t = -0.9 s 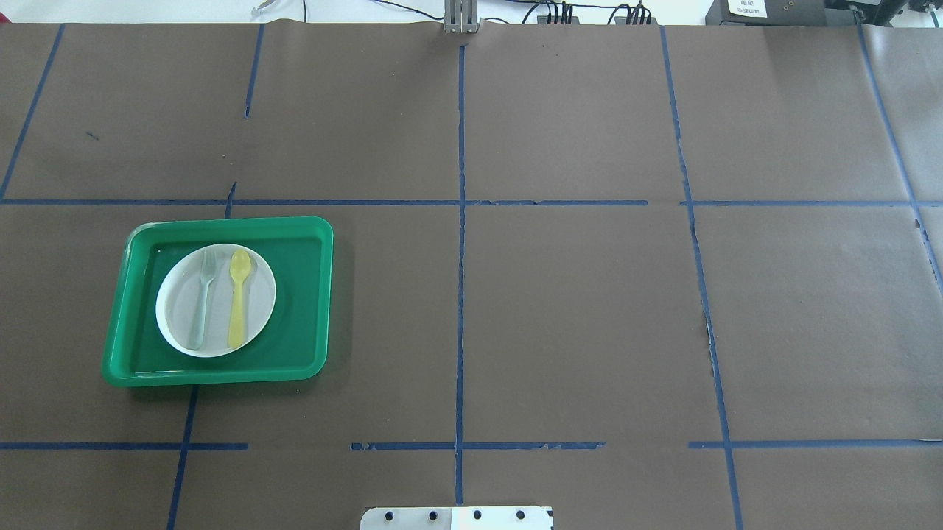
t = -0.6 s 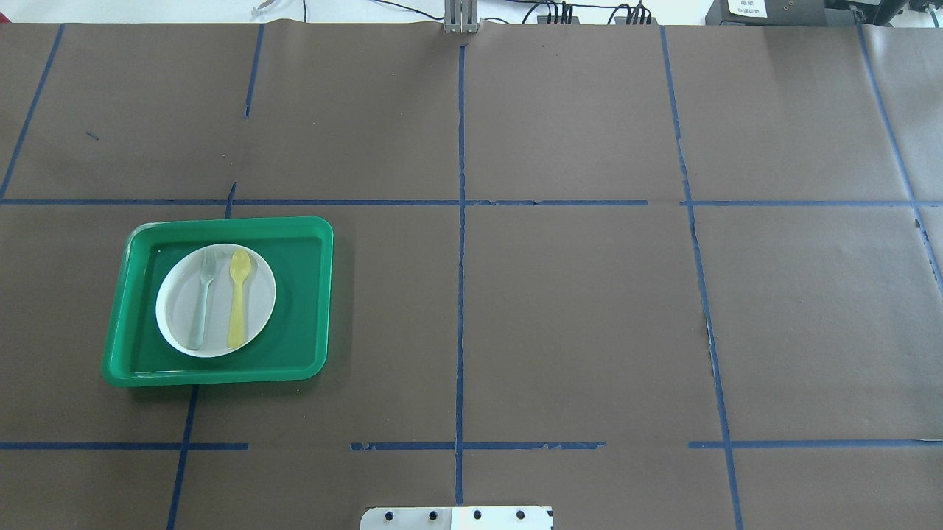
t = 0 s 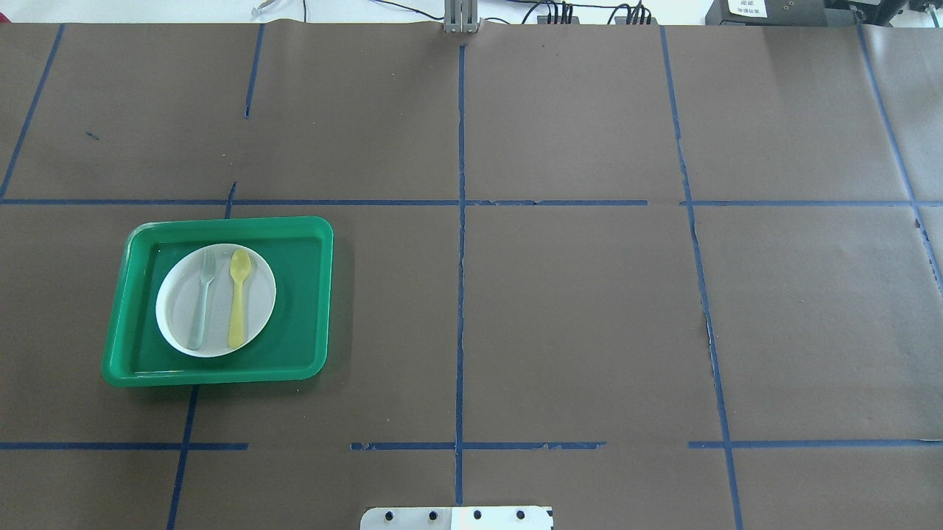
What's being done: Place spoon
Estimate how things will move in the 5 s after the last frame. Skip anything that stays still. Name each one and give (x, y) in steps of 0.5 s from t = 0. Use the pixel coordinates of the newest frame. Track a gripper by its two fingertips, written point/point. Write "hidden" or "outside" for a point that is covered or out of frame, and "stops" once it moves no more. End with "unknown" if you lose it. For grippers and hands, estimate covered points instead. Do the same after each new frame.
yellow plastic spoon: (239, 296) (239, 296) (239, 296) (239, 296) (239, 296) (239, 296) (236, 293) (233, 289) (252, 287) (294, 291) (300, 297)
robot's left gripper: outside outside (84, 226)/(144, 228) (176, 263)/(229, 261) (210, 280)/(249, 279) (219, 294)/(252, 294) (230, 296)/(244, 296) (228, 288)/(237, 288) (257, 272)/(267, 271) (291, 292)/(300, 291) (280, 296)/(315, 292)

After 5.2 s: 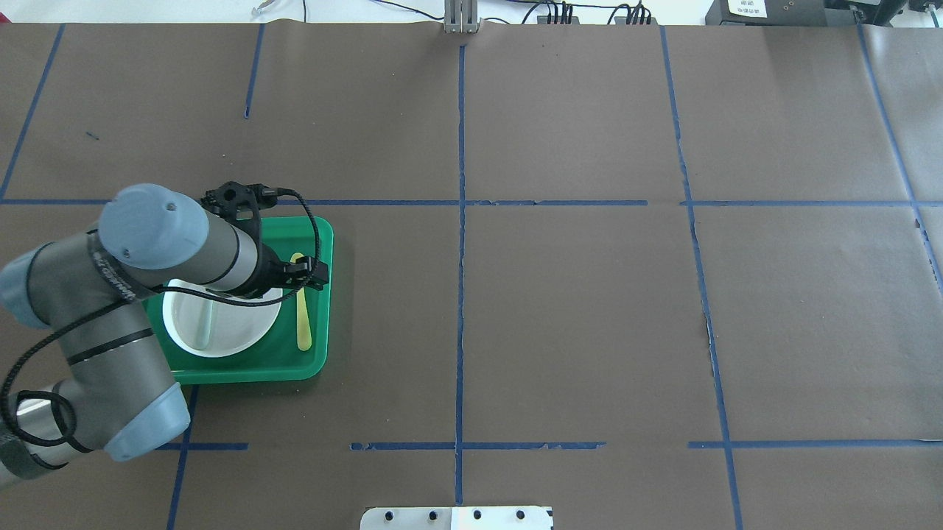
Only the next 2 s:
robot's left gripper: (265, 289)/(314, 283) (113, 214)/(173, 217) outside outside outside

